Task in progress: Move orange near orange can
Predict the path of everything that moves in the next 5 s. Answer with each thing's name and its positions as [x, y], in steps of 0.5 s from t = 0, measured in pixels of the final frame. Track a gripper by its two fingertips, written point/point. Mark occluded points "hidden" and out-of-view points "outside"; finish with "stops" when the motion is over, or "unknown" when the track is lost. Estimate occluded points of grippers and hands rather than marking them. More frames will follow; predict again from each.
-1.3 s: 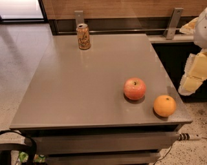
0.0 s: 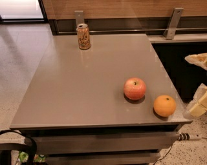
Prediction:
orange fruit: [165, 106] [165, 106] [165, 106] [165, 106] [165, 106] [164, 108] [164, 106] [165, 102] [169, 85] [168, 54] [161, 30]
robot gripper: [186, 58]/[185, 116] [178, 72]/[177, 126] [174, 81]/[174, 133] [170, 85]/[170, 136] [165, 89]/[163, 130] [161, 95]/[160, 121] [160, 94]/[159, 115] [161, 90]/[159, 110] [166, 73]/[163, 93] [165, 43]/[162, 61] [158, 20]/[154, 37]

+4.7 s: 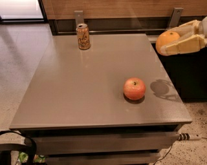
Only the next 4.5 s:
orange fruit: [168, 43] [155, 28] [135, 21] [130, 21] [122, 25] [112, 31] [104, 38] [99, 43] [97, 47] [96, 47]
robot gripper: [165, 33]/[162, 50] [151, 18]/[147, 34] [132, 13]/[127, 26] [127, 14]/[123, 26] [119, 20]/[115, 30] [110, 27]/[106, 35] [103, 34]/[99, 41] [97, 39]/[93, 45] [95, 43]/[91, 49] [94, 43]/[90, 49]

